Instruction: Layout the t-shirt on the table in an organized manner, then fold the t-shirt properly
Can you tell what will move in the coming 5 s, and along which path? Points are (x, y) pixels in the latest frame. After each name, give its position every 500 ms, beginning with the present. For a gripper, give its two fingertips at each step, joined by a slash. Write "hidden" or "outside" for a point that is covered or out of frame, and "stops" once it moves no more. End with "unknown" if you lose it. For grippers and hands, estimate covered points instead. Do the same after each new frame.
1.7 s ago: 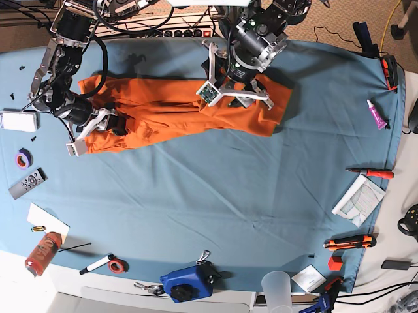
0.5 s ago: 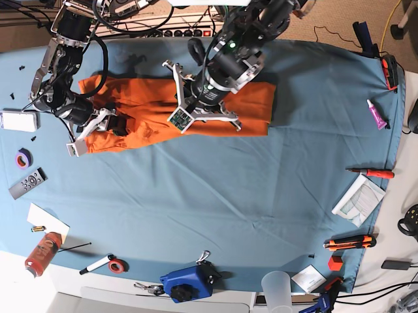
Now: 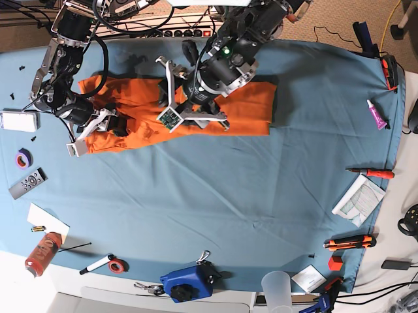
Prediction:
orange t-shirt: (175, 112) (158, 115) (141, 118) (147, 120) (158, 121) (170, 122) (174, 125) (179, 127) stops
robot's left gripper: (179, 125)/(162, 110) (232, 133)/(212, 121) (243, 128)/(223, 117) (258, 121)/(240, 111) (325, 110)/(309, 107) (331, 111)/(314, 108) (320, 111)/(303, 109) (319, 113)/(302, 110) stops
robot's right gripper: (132, 120)/(119, 120) (146, 117)/(133, 119) (118, 126)/(116, 127) (94, 141)/(91, 141) (129, 139)/(127, 140) (182, 126)/(180, 128) (201, 123)/(191, 132) (232, 134)/(221, 146) (152, 194)/(152, 194) (127, 155)/(118, 157) (137, 154)/(137, 154)

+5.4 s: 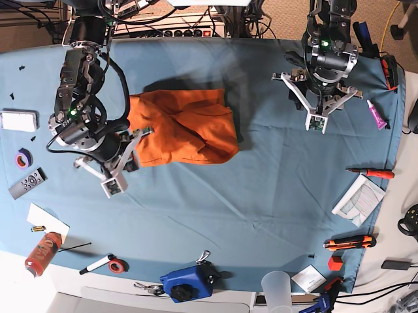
robot's right gripper: (136, 160)/(136, 161) (132, 162)/(121, 165) (136, 155)/(136, 155) (153, 160)/(153, 160) (171, 132)/(171, 133) (149, 132)/(140, 139) (138, 162)/(123, 166) (153, 151)/(142, 154) (155, 152)/(155, 152) (157, 142)/(157, 142) (140, 159)/(129, 164)

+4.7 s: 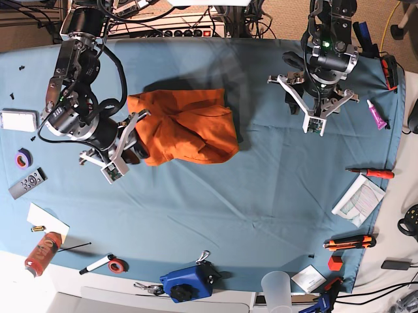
orange t-shirt: (183, 127) (183, 127) (184, 123) (184, 124) (186, 122) (187, 119) (188, 118) (188, 118) (189, 122) stops
robot's left gripper: (313, 120)/(296, 117) (313, 121)/(296, 118) (313, 121)/(296, 118) (313, 121)/(296, 118) (313, 121)/(296, 118) (313, 122)/(296, 119) (297, 123)/(280, 118) (220, 133)/(205, 121) (218, 127)/(204, 118) (230, 143)/(214, 136) (238, 131)/(207, 126)
robot's right gripper: (147, 148)/(140, 153) (148, 159)/(137, 164) (165, 143)/(164, 144) (179, 148)/(178, 149) (203, 108)/(201, 109) (230, 73)/(226, 84) (203, 119)/(199, 124) (183, 110)/(181, 112) (183, 128)/(180, 130) (132, 153)/(129, 154) (117, 149)/(114, 150)

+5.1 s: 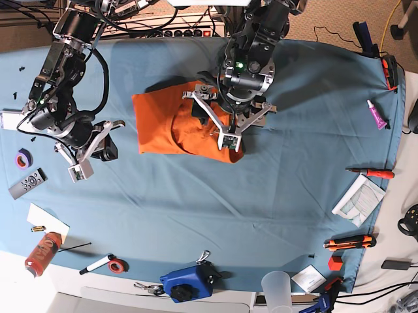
orange t-shirt: (188, 121) (185, 120) (184, 115) (227, 122) (253, 132) (244, 145) (234, 159) stops
robot's left gripper: (236, 131)/(206, 127) (225, 125)/(198, 124) (210, 119)/(204, 119) (265, 129)/(260, 126) (261, 164)/(259, 158) (233, 197)/(226, 177) (282, 229)/(282, 229) (334, 197)/(333, 197) (363, 123)/(362, 123) (367, 52)/(367, 52) outside
robot's right gripper: (117, 149)/(114, 150) (117, 146)/(114, 147) (106, 152)/(103, 153) (77, 153)/(73, 154) (77, 152)/(74, 152) (77, 151)/(74, 152) (81, 153)/(78, 154) (88, 159)/(88, 159) (109, 137)/(109, 137) (121, 67)/(121, 67) (118, 9)/(117, 9)

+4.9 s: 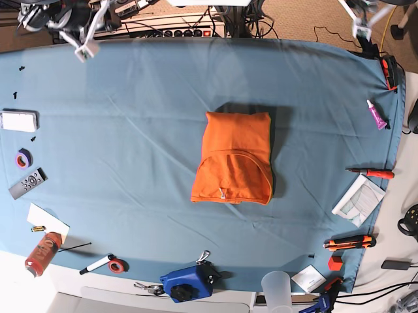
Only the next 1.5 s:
robot's left gripper: (356, 7)/(356, 7) outside outside outside
robot's right gripper: (119, 19)/(119, 19) outside outside (141, 9)/(141, 9)

